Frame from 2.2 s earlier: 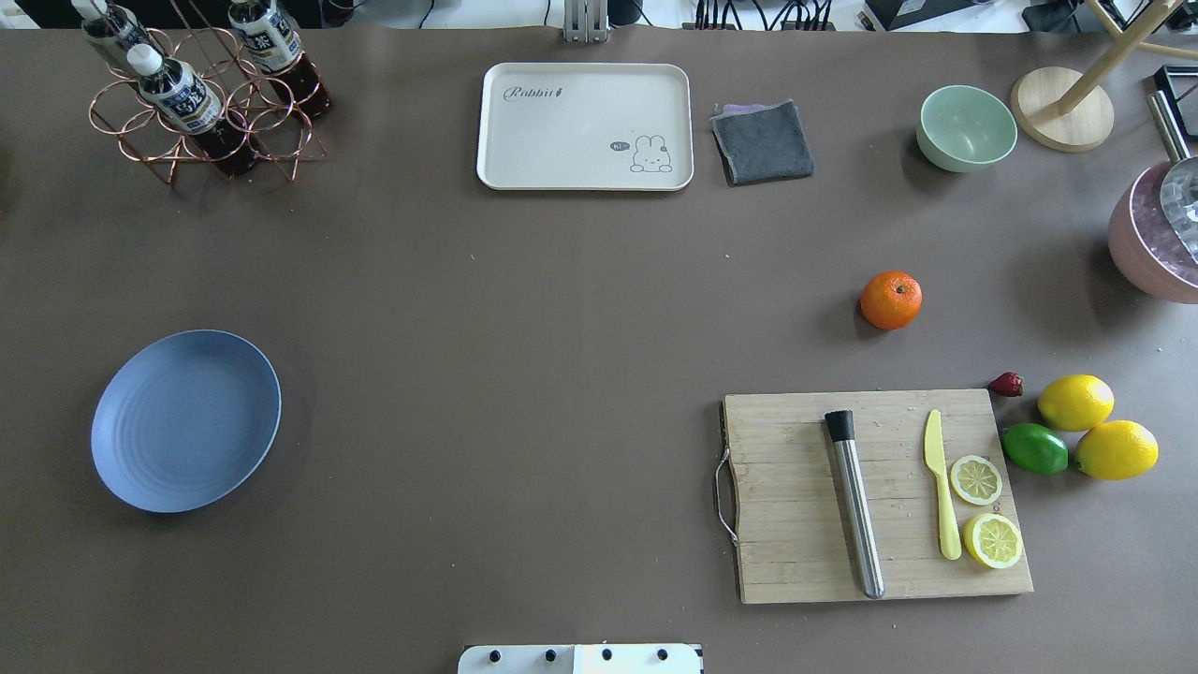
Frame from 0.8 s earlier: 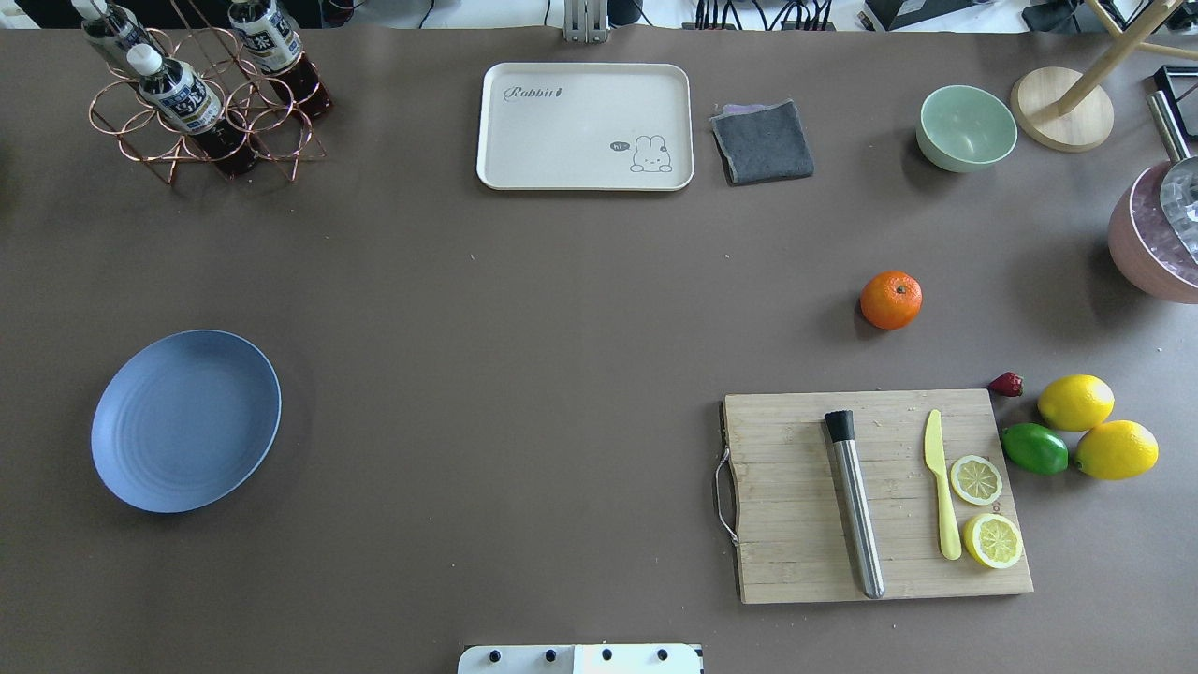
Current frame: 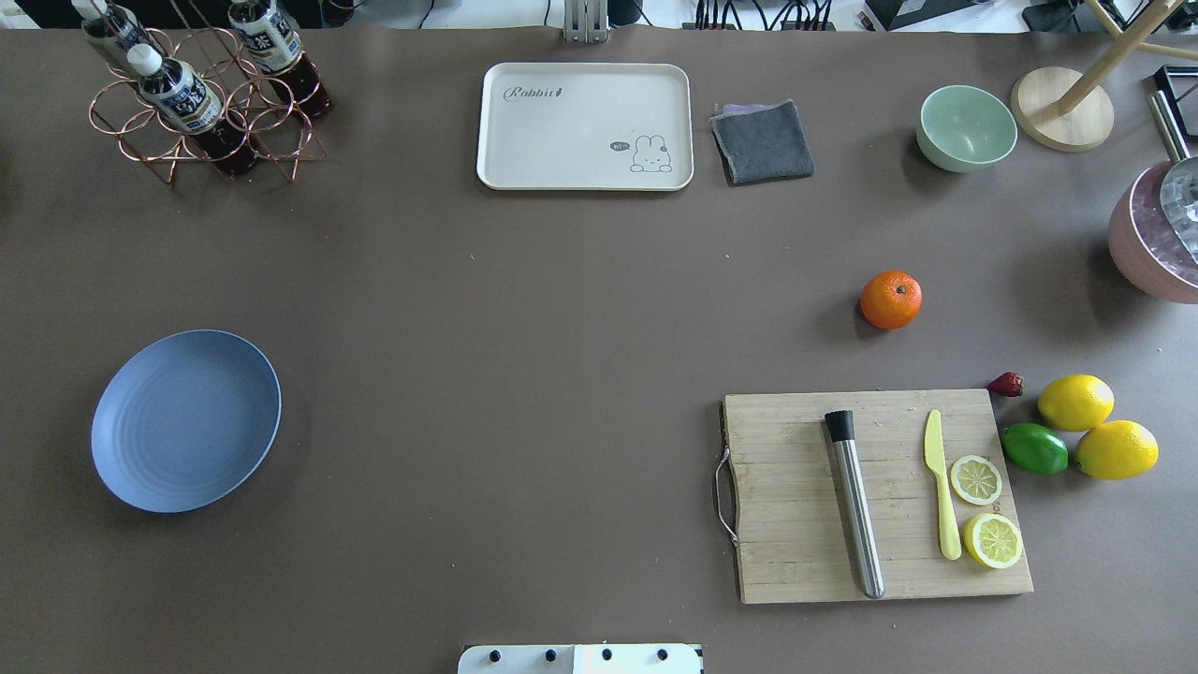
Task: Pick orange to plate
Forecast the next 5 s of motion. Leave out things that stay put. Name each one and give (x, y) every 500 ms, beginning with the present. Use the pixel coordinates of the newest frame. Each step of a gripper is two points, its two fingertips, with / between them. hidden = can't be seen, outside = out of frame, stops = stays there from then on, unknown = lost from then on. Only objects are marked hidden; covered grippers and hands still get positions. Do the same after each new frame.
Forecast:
blue plate: (185, 421) (185, 421) (185, 421) (185, 421) (185, 421) (185, 421) (190, 418) (196, 413) (248, 376) (393, 294) (495, 324)
robot's left gripper: outside outside outside outside/(46, 343) (73, 383)/(121, 386) (92, 394)/(128, 397) (101, 397)/(123, 400) (115, 396)/(117, 397) (191, 349)/(192, 349) (367, 287)/(369, 287) (487, 329)/(488, 328)
robot's right gripper: outside outside outside (1089, 246)/(1162, 251) (1056, 250)/(1128, 254) stops

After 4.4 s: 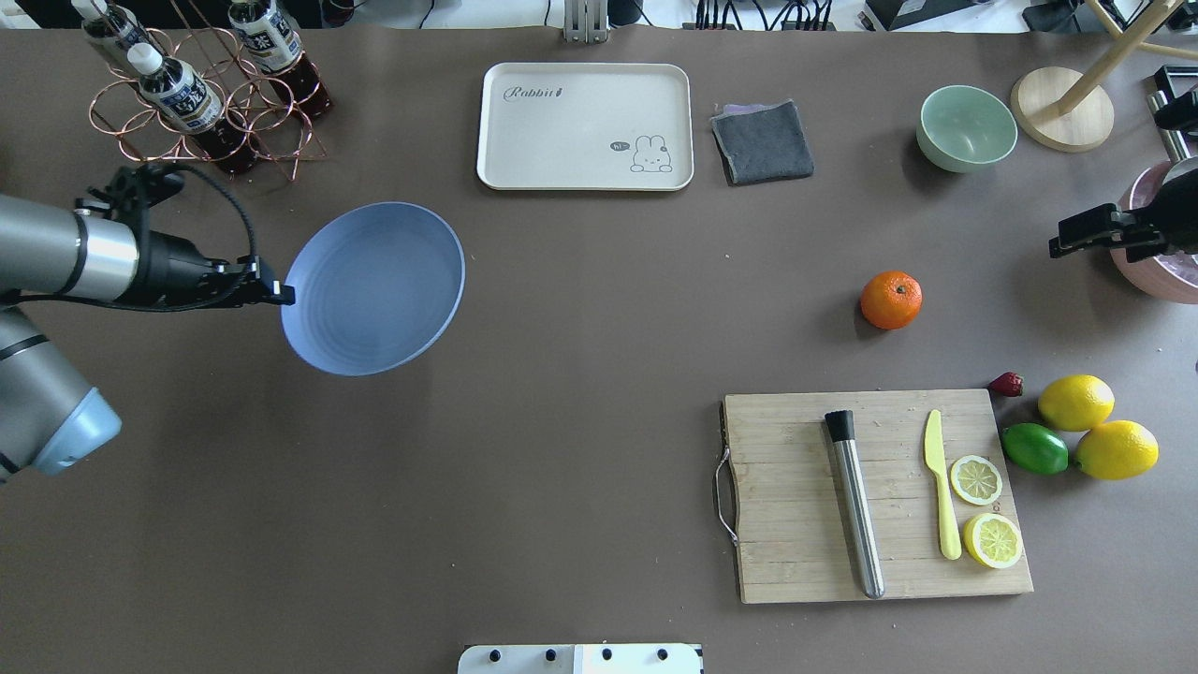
blue plate: (372, 288) (474, 318) (575, 348) (593, 356) stops
orange: (891, 300) (891, 300) (891, 300) (891, 300) (891, 300) (891, 300) (890, 301) (888, 303) (880, 303) (840, 302) (697, 310)
robot's left gripper: (324, 292)/(325, 291) (478, 320)/(480, 319) (508, 354)/(509, 354) (448, 336)/(489, 332) (207, 245)/(279, 250) outside outside outside outside outside outside
robot's right gripper: (1054, 249)/(1126, 253) (1052, 246)/(1124, 250) (1051, 247)/(1123, 250) (1039, 242)/(1110, 246) (970, 228)/(1042, 230) (883, 240)/(954, 242) (858, 267)/(925, 267) (848, 295)/(913, 294) (845, 305)/(906, 304) (766, 301)/(818, 304) (621, 318)/(675, 332)

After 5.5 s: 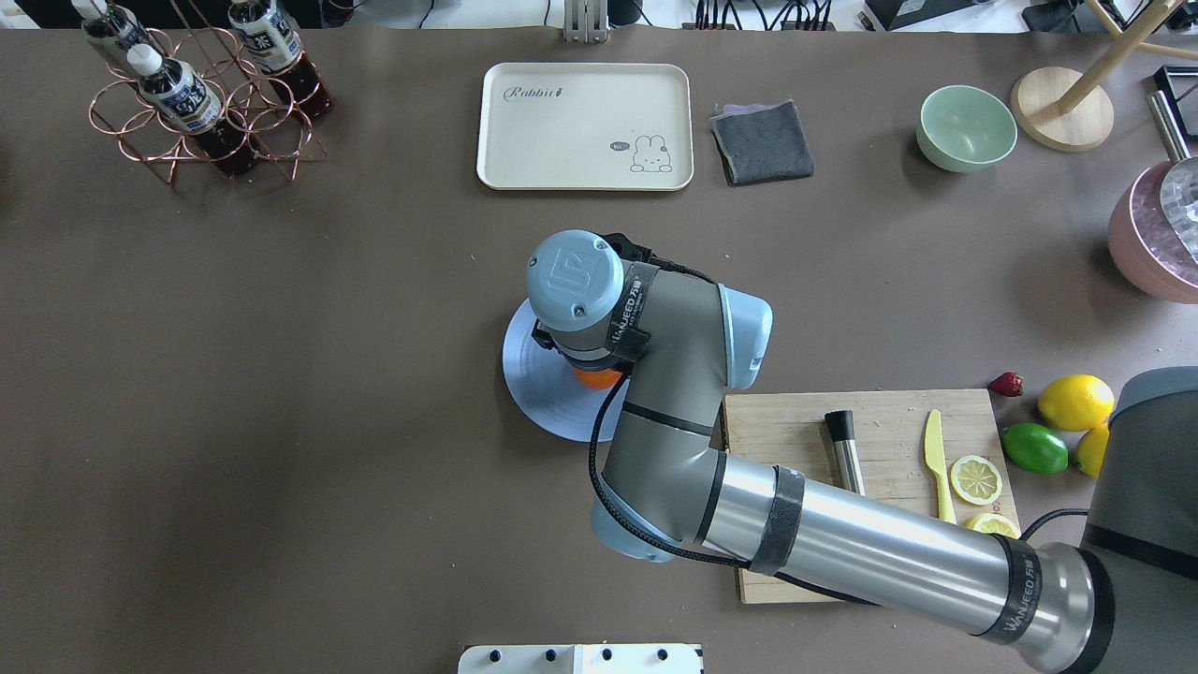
robot's right gripper: (577, 351)/(628, 367) (567, 351)/(621, 367) (589, 265)/(659, 283) (813, 158)/(891, 163) (1141, 190)/outside outside outside stops

